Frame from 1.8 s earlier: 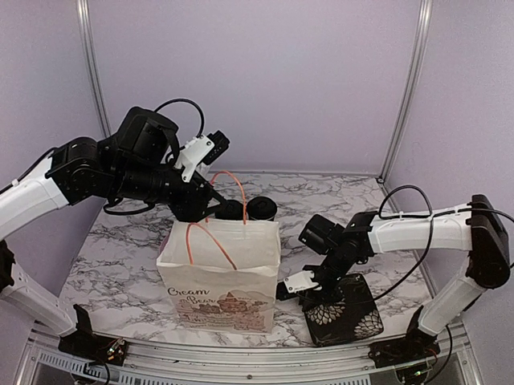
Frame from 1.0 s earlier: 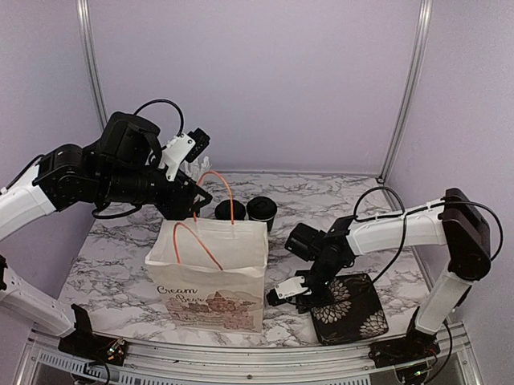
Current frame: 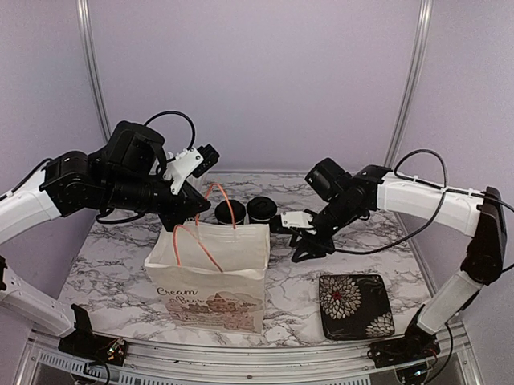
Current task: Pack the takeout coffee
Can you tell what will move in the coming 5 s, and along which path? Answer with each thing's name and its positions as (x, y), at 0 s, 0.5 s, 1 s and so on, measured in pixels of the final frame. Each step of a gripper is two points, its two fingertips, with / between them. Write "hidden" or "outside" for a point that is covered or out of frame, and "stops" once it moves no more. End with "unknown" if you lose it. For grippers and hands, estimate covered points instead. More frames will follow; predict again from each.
white paper bag with orange handles: (210, 278) (194, 269) (183, 266) (183, 266) (183, 266) (188, 266) (211, 272) stops
black lidded coffee cup: (261, 217) (261, 217) (261, 217) (262, 217) (262, 219) (267, 223) (287, 237) (290, 240) (293, 242) stops
brown cardboard cup carrier: hidden (203, 283) (191, 276) (191, 276) (191, 276) (193, 275) hidden hidden hidden (220, 287) (220, 287)
robot's left gripper: (208, 206)/(208, 206) (183, 196)/(183, 196) (173, 199)/(173, 199) (174, 200)/(174, 200) (178, 204)/(178, 204) (190, 206)/(190, 206) (211, 208)/(211, 209) (215, 208)/(215, 208) (211, 204)/(211, 205) (209, 209)/(209, 209) (208, 213)/(209, 214)
robot's right gripper: (294, 260)/(292, 246) (267, 199)/(274, 178) (258, 216)/(266, 195) (256, 216)/(264, 196) (257, 214)/(264, 199) (262, 217)/(268, 202) (282, 231)/(286, 217) (293, 239)/(298, 221) (305, 229)/(300, 201) (305, 240)/(297, 216) (300, 245)/(293, 224)

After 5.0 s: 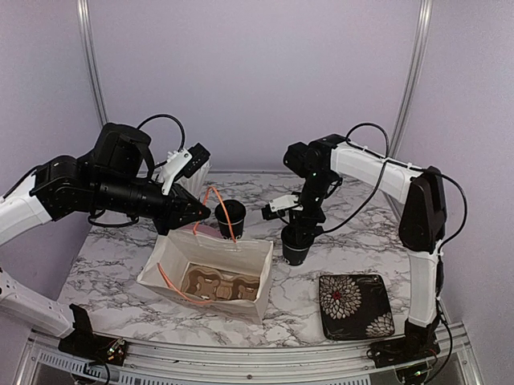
white paper bag with orange handles: (210, 275) (210, 275) (210, 275) (210, 275) (210, 275) (210, 275) (207, 280) (208, 282) (207, 278) (199, 273) (208, 262)
black lidded coffee cup: (296, 245) (296, 246) (298, 247) (298, 248) (298, 249) (298, 251) (300, 252) (297, 224) (291, 189) (285, 163) (287, 133)
brown cardboard cup carrier: (220, 287) (220, 287) (220, 287) (220, 287) (220, 287) (220, 287) (219, 290) (219, 290) (218, 288) (211, 289) (214, 276)
robot's left gripper: (208, 214)/(208, 214) (208, 214)/(209, 214) (208, 214)/(209, 214) (209, 214)/(209, 214) (209, 214)/(209, 215) (204, 209)/(210, 217) (195, 210)/(205, 226) (197, 227)/(203, 239) (207, 229)/(211, 237) (202, 208)/(202, 208) (208, 184)/(208, 184)
robot's right gripper: (300, 245)/(293, 224) (300, 246)/(293, 225) (301, 242)/(295, 219) (303, 246)/(297, 226) (303, 251)/(297, 230) (302, 252)/(297, 233) (302, 252)/(298, 233) (306, 228)/(302, 205) (304, 195)/(301, 167) (297, 172)/(297, 142) (312, 141)/(311, 104)

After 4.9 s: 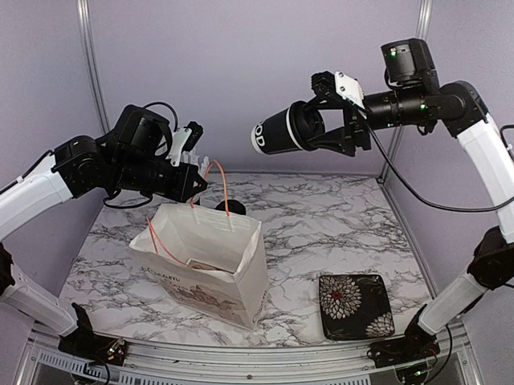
white paper bag with orange handles: (205, 263) (229, 254) (244, 249) (244, 249) (255, 271) (259, 282) (259, 281) (260, 282) (262, 284) (266, 290) (270, 295)
black lidded coffee cup: (287, 129) (291, 158) (287, 189) (274, 216) (282, 261) (288, 272) (282, 270) (282, 268) (290, 267) (290, 271) (287, 279)
brown cardboard cup carrier: (211, 278) (231, 264) (243, 255) (243, 255) (256, 270) (261, 277) (261, 277) (262, 277) (263, 277) (265, 280) (266, 284)
robot's left gripper: (205, 186)/(205, 186) (234, 189)/(234, 189) (224, 179)/(238, 178) (182, 163)/(201, 163) (197, 203)/(216, 208) (220, 232)/(235, 239) (230, 240)/(243, 247) (234, 239)/(246, 247) (242, 239)/(252, 247) (254, 242)/(264, 250) (258, 246)/(267, 253)
robot's right gripper: (307, 143)/(307, 108) (325, 173)/(318, 134) (308, 197)/(300, 161) (291, 228)/(278, 193) (312, 283)/(291, 253) (305, 284)/(287, 255) (296, 283)/(278, 254) (308, 287)/(291, 258) (309, 281)/(295, 252) (306, 286)/(291, 258) (302, 293)/(286, 267)

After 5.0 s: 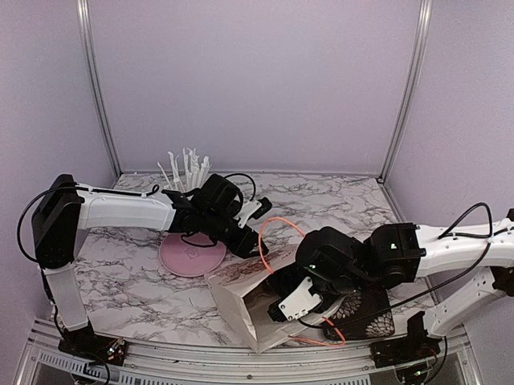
white paper bag with orange handles: (270, 295) (270, 295) (267, 291) (262, 289) (262, 292) (261, 289) (258, 284) (257, 283) (257, 283) (260, 276) (271, 266)
black lidded coffee cup: (287, 279) (281, 276) (280, 276) (282, 281) (284, 289) (283, 293) (281, 292) hidden hidden hidden hidden
brown cardboard cup carrier: (266, 284) (264, 284) (262, 288) (260, 297) (261, 305) (262, 306) (260, 303) hidden hidden hidden hidden
robot's left gripper: (258, 246)/(267, 253) (258, 248)/(266, 256) (258, 249)/(266, 257) (261, 250)/(269, 257) (263, 256)/(271, 262) (231, 215)/(242, 222) (204, 185)/(219, 193) (204, 192)/(214, 204) (222, 216)/(231, 226) (238, 219)/(238, 219) (254, 211)/(254, 211)
robot's right gripper: (302, 293)/(286, 267) (296, 288)/(280, 263) (293, 290)/(277, 264) (283, 291)/(267, 264) (285, 306)/(267, 281) (283, 306)/(267, 280) (281, 304)/(261, 269) (273, 294)/(253, 257) (272, 278)/(252, 239) (280, 223)/(266, 182) (294, 217)/(284, 191)

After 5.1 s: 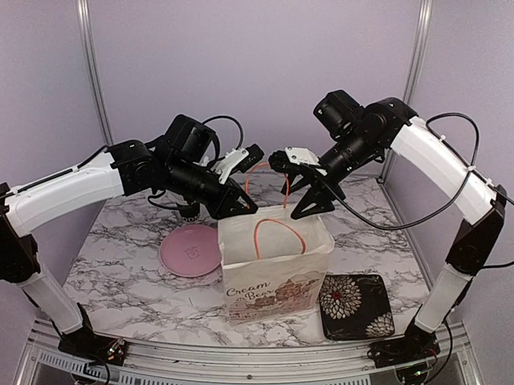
white paper bag with orange handles: (274, 265) (270, 248) (271, 236) (287, 227) (304, 217) (304, 217) (304, 217) (304, 218) (302, 224) (281, 230) (268, 236)
black lidded coffee cup: hidden hidden hidden hidden hidden hidden hidden hidden (317, 240) (300, 244) (290, 249)
black lidded coffee cup: hidden hidden (230, 221) (230, 221) (230, 221) (230, 221) (230, 221) (232, 219) (215, 191) (198, 151) (232, 173)
robot's left gripper: (255, 210)/(256, 210) (243, 191)/(256, 204) (200, 163)/(222, 173) (215, 187)/(236, 196) (217, 198)/(238, 207) (220, 202)/(241, 211) (219, 205)/(241, 215) (222, 205)/(241, 214) (202, 173)/(223, 182) (171, 132)/(191, 141) (214, 150)/(231, 165)
robot's right gripper: (293, 216)/(284, 194) (290, 198)/(290, 198) (299, 195)/(299, 195) (317, 175)/(317, 175) (315, 174)/(315, 174) (315, 175)/(315, 175) (314, 177)/(314, 177) (314, 178)/(314, 177) (305, 195)/(305, 194) (291, 201)/(291, 201) (279, 205)/(279, 204)

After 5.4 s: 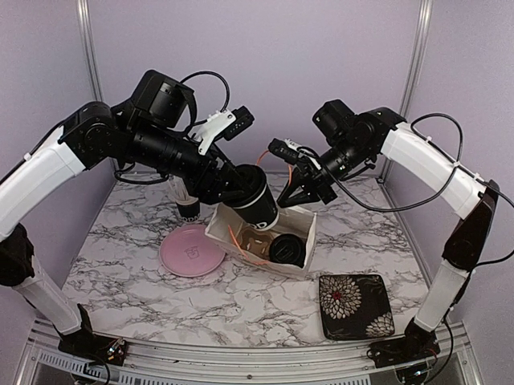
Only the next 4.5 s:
white paper bag with orange handles: (263, 241) (263, 246) (263, 252) (264, 256) (267, 258) (266, 282) (260, 296) (254, 298) stops
black lidded coffee cup: (287, 252) (286, 257) (285, 262) (284, 265) (285, 267) (286, 279) (285, 288) stops
black lidded coffee cup: (251, 198) (248, 213) (245, 229) (244, 242) (246, 253) (245, 280) (243, 290) (240, 290) stops
brown cardboard cup carrier: (270, 248) (267, 257) (264, 266) (263, 271) hidden hidden hidden hidden hidden hidden
robot's left gripper: (235, 172)/(249, 192) (242, 203)/(252, 229) (242, 221)/(250, 252) (233, 216)/(243, 247) (237, 228)/(245, 262) (243, 262)/(250, 299) (233, 274)/(239, 309) (233, 273)/(237, 309) (238, 275)/(240, 310) (240, 275)/(240, 309)
robot's right gripper: (279, 205)/(279, 205) (283, 213)/(282, 212) (272, 223)/(272, 222) (267, 208)/(267, 207) (300, 192)/(290, 171) (283, 190)/(283, 176) (265, 225)/(267, 216) (257, 248)/(259, 239) (251, 262)/(253, 255) (250, 264)/(251, 258)

